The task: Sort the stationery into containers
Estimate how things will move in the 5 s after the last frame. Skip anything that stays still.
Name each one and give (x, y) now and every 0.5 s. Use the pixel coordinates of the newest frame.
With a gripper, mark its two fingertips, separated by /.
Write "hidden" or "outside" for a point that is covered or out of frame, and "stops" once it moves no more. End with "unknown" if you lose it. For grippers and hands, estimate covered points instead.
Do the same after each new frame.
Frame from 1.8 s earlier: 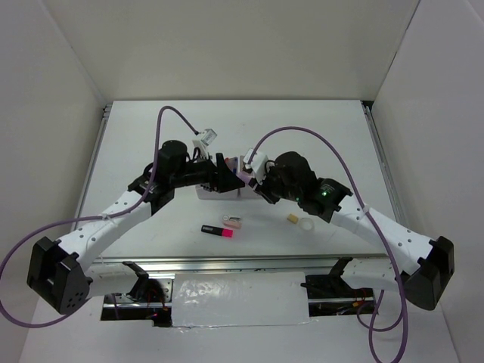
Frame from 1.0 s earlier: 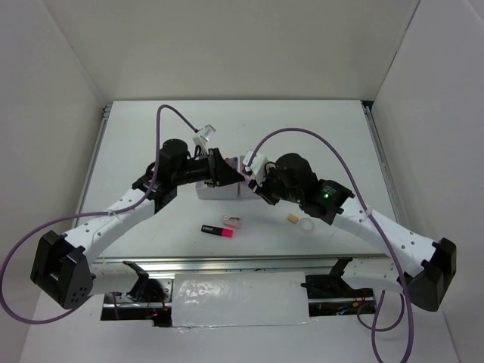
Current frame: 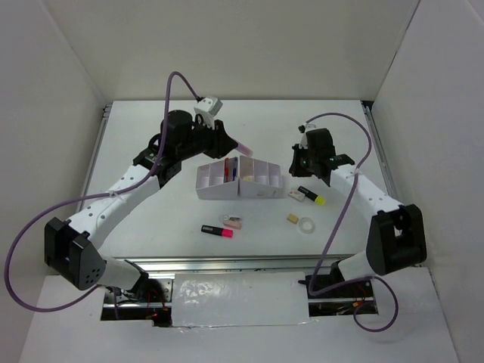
lilac highlighter: (241, 148) (241, 152) (242, 156) (243, 164) stops
black highlighter with yellow cap: (312, 195) (312, 195) (312, 195) (312, 195) (312, 195) (312, 195) (312, 195) (308, 189) (296, 171) (286, 178) (274, 184)
robot's left gripper: (232, 141)/(237, 143) (234, 145)/(239, 147) (238, 150)/(243, 153) (243, 157)/(248, 160) (238, 155)/(252, 165) (235, 141)/(252, 157) (226, 150)/(241, 166) (218, 155)/(232, 172) (249, 201)/(245, 221) (277, 217)/(270, 229) (287, 198)/(281, 210)
robot's right gripper: (291, 170)/(291, 170) (284, 181)/(284, 181) (281, 183)/(281, 183) (288, 166)/(296, 166) (307, 176)/(314, 176) (318, 190)/(327, 186) (313, 203)/(321, 198) (312, 202)/(317, 199) (295, 182)/(301, 180) (285, 187)/(292, 186) (274, 194)/(280, 192)

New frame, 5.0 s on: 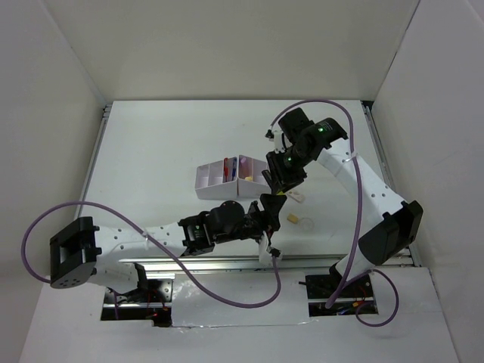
black highlighter with yellow cap: (274, 184) (270, 186) (267, 188) (259, 184) (238, 174) (218, 165) (215, 173) (217, 177) stops
robot's left gripper: (287, 198)/(281, 210) (286, 195)/(282, 202) (284, 195)/(283, 198) (264, 176)/(265, 182) (195, 138)/(198, 140) (213, 150)/(216, 152) (215, 159)/(219, 161) (217, 162)/(223, 173) (226, 233)/(224, 248) (225, 229)/(224, 244) (233, 233)/(231, 245)
robot's right gripper: (273, 194)/(280, 192) (272, 194)/(278, 192) (271, 194)/(278, 192) (298, 149)/(320, 151) (301, 159)/(323, 158) (303, 160)/(325, 159) (303, 161)/(325, 159) (303, 162)/(325, 159) (304, 169)/(324, 163) (305, 170)/(324, 164) (305, 172)/(324, 167)

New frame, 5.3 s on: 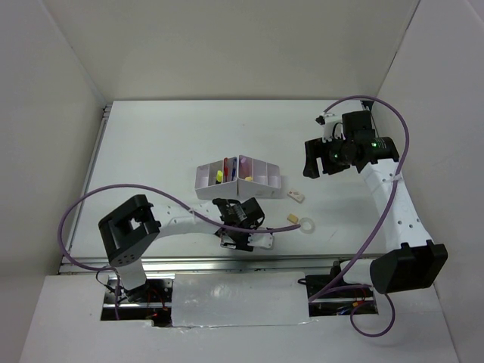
black highlighter with pink cap: hidden hidden (215, 215) (211, 173) (211, 159) (213, 159) (215, 164) (216, 172) stops
robot's left gripper: (234, 231)/(231, 245) (228, 230)/(225, 239) (238, 234)/(237, 240) (216, 163)/(219, 168) (209, 147)/(212, 150) (213, 148)/(216, 151) (216, 152)/(219, 157) (212, 150)/(218, 160) (191, 141)/(202, 154) (182, 156)/(194, 167) (181, 166)/(194, 178)
robot's right gripper: (305, 173)/(324, 168) (305, 173)/(324, 168) (305, 173)/(323, 168) (304, 173)/(322, 168) (303, 174)/(321, 169) (303, 174)/(323, 169) (305, 175)/(323, 169) (307, 188)/(323, 182) (307, 201)/(322, 192) (305, 213)/(314, 204) (297, 216)/(303, 208)

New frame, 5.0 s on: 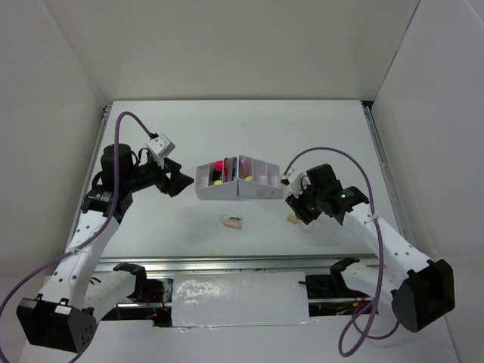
small white eraser: hidden hidden (296, 195) (296, 195) (295, 190) (289, 164) (269, 172) (263, 172) (260, 170) (259, 171) (259, 174)
robot's left gripper: (181, 166)/(194, 178) (165, 162)/(180, 172) (168, 161)/(184, 171) (166, 158)/(183, 168) (167, 158)/(183, 168) (167, 156)/(183, 166) (167, 156)/(184, 166) (167, 156)/(184, 166) (171, 157)/(187, 167) stops
robot's right gripper: (297, 216)/(303, 208) (265, 216)/(270, 206) (301, 199)/(312, 187) (298, 200)/(308, 189) (299, 196)/(304, 192) (288, 169)/(294, 164) (271, 180)/(276, 176) (266, 180)/(270, 175) (264, 178)/(269, 174) (261, 179)/(268, 173) (265, 174)/(273, 167)

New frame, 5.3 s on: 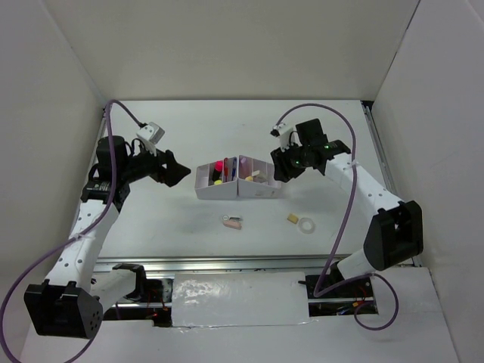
pink mini stapler: (232, 222) (232, 222) (232, 222) (232, 222) (232, 222) (232, 222) (232, 222) (232, 222) (232, 222) (235, 221) (246, 210)
robot's left gripper: (174, 158)/(190, 169) (174, 157)/(190, 169) (174, 158)/(190, 170) (174, 158)/(190, 170) (175, 158)/(190, 170) (202, 188)/(208, 208) (229, 215)/(228, 222) (236, 213)/(235, 220) (239, 214)/(238, 219) (240, 217)/(240, 219) (256, 200)/(257, 202)
robot's right gripper: (274, 178)/(282, 172) (265, 184)/(272, 175) (261, 184)/(267, 175) (260, 181)/(265, 172) (259, 181)/(263, 172) (279, 170)/(286, 163) (292, 182)/(300, 177) (295, 182)/(303, 178) (295, 183)/(303, 179) (295, 184)/(303, 180) (297, 177)/(307, 171)

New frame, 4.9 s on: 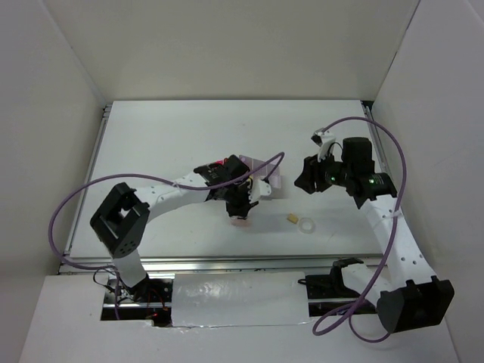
pink mini stapler: (240, 219) (259, 176) (254, 151) (255, 152) (257, 153) (265, 154) (262, 165) (260, 170) (259, 174) stops
robot's left gripper: (246, 214)/(246, 215) (253, 159)/(254, 160) (249, 143)/(251, 143) (253, 145)/(255, 145) (239, 138)/(259, 142) (194, 121)/(221, 123) (180, 123)/(207, 124) (181, 124)/(207, 125) (181, 125)/(207, 127) (186, 127)/(212, 132) (199, 137)/(221, 148)
robot's right gripper: (295, 182)/(304, 177) (290, 165)/(307, 159) (260, 155)/(273, 155) (252, 153)/(261, 154) (256, 152)/(259, 152) (262, 154)/(267, 154) (260, 161)/(265, 161) (258, 167)/(263, 167) (255, 170)/(262, 170) (257, 166)/(269, 165) (299, 205)/(309, 200)

